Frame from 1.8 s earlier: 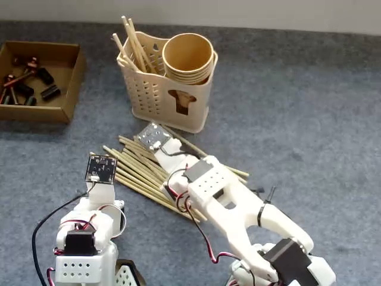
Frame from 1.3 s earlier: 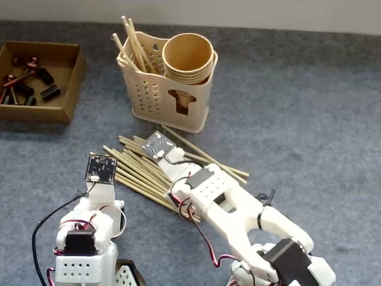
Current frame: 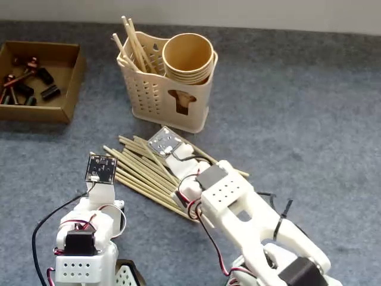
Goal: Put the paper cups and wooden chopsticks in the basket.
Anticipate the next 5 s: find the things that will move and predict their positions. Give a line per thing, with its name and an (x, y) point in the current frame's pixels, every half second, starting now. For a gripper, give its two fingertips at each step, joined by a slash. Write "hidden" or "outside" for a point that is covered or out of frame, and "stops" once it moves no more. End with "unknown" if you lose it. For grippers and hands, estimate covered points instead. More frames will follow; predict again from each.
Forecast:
wooden chopstick: (177, 184) (176, 178) (181, 172) (182, 159) (177, 133) (174, 108) (165, 86) (142, 58) (118, 29) (120, 38) (132, 66)
right gripper: (183, 193)/(186, 190) (182, 189)/(186, 186) (186, 182)/(189, 179) (186, 170)/(190, 168) (179, 142)/(184, 139) (173, 117)/(180, 114) (163, 95)/(170, 92) (141, 67)/(148, 64) (117, 35)/(124, 32) (119, 39)/(125, 35) (125, 50)/(135, 43)

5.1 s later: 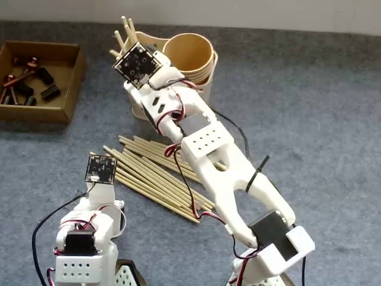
right gripper: (126, 52)/(138, 44) (131, 71)/(141, 64) (153, 120)/(159, 116) (161, 135)/(166, 132) (169, 151)/(173, 149) (174, 159)/(177, 157) (174, 157)/(177, 155) (174, 157)/(177, 155) (174, 157)/(178, 156) (175, 161)/(178, 159) (176, 164)/(179, 162)

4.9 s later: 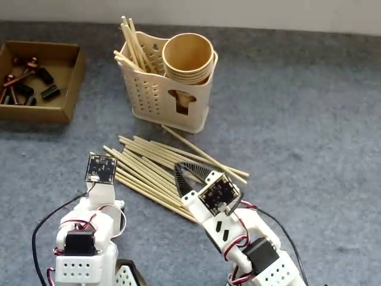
right gripper: (176, 164)/(179, 162) (176, 165)/(179, 163) (176, 165)/(179, 163) (176, 165)/(179, 163) (176, 165)/(179, 163) (177, 168)/(181, 166) (179, 172)/(183, 169) (182, 182)/(186, 180) (184, 191)/(188, 188) (185, 194)/(189, 192) (185, 194)/(189, 192)

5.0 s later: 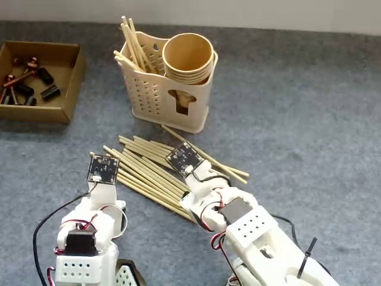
wooden chopstick: (142, 183) (142, 183) (142, 183) (142, 183) (142, 183) (142, 183) (140, 182) (141, 179) (145, 172) (155, 179) (157, 181)
wooden chopstick: (151, 178) (151, 178) (151, 178) (151, 178) (151, 178) (151, 178) (149, 179) (152, 182) (157, 177) (163, 181) (164, 182)
left gripper: (105, 211)/(110, 211) (105, 211)/(110, 211) (105, 211)/(110, 211) (104, 211)/(109, 211) (101, 211)/(106, 211) (85, 213)/(90, 212) (71, 215)/(76, 214) stops
right gripper: (185, 194)/(189, 192) (185, 194)/(189, 192) (185, 194)/(189, 191) (181, 194)/(187, 190) (171, 196)/(179, 189) (164, 199)/(174, 189) (159, 198)/(168, 188) (162, 196)/(166, 190) (169, 193)/(173, 188) (178, 197)/(182, 193) (178, 199)/(183, 193)

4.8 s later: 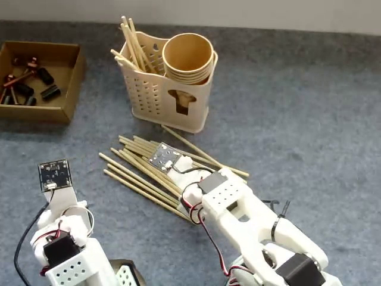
wooden chopstick: (157, 181) (156, 181) (156, 182) (156, 182) (155, 183) (155, 183) (156, 182) (157, 181) (159, 172) (152, 139) (140, 94)
wooden chopstick: (164, 182) (164, 182) (164, 183) (164, 183) (164, 183) (165, 183) (165, 182) (166, 181) (166, 175) (158, 142) (145, 95)
wooden chopstick: (150, 197) (150, 203) (149, 208) stops
wooden chopstick: (166, 182) (170, 189) (172, 194) (172, 194) (173, 198) (173, 201) (173, 202) (173, 203) (177, 207) stops
left gripper: (70, 215)/(75, 214) (70, 215)/(75, 214) (70, 215)/(75, 214) (75, 214)/(80, 213) (83, 212)/(88, 211) (85, 211)/(90, 210) (84, 211)/(88, 211) stops
right gripper: (180, 198)/(184, 194) (174, 200)/(181, 192) (170, 201)/(180, 191) (171, 201)/(181, 191) (172, 201)/(181, 191) (173, 200)/(181, 191) (174, 199)/(180, 191) (175, 197)/(179, 191) (178, 190)/(182, 186) (167, 160)/(174, 154) (151, 117)/(159, 111)

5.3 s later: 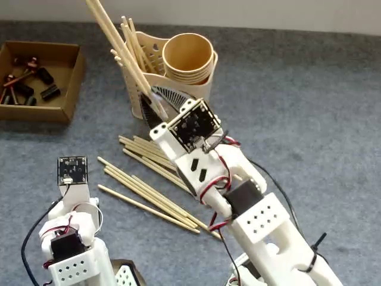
wooden chopstick: (133, 70) (131, 45) (124, 31) (125, 35) (129, 50) (136, 75) stops
wooden chopstick: (138, 70) (135, 45) (128, 32) (129, 36) (128, 38) (129, 44) (140, 63) stops
left gripper: (82, 212)/(87, 211) (77, 212)/(82, 212) (77, 212)/(82, 212) (77, 212)/(82, 212) (77, 212)/(82, 212) (77, 212)/(82, 212) (77, 212)/(82, 212) (77, 212)/(82, 212) (77, 212)/(82, 212) (69, 189)/(74, 189) (61, 166)/(65, 166)
right gripper: (142, 94)/(152, 88) (135, 60)/(145, 55) (121, 36)/(132, 30) (123, 42)/(134, 37) (126, 49)/(140, 42) (128, 57)/(147, 47) (132, 79)/(146, 71) (162, 126)/(167, 124) (203, 145)/(207, 144) (234, 139)/(238, 138) (257, 129)/(261, 128)

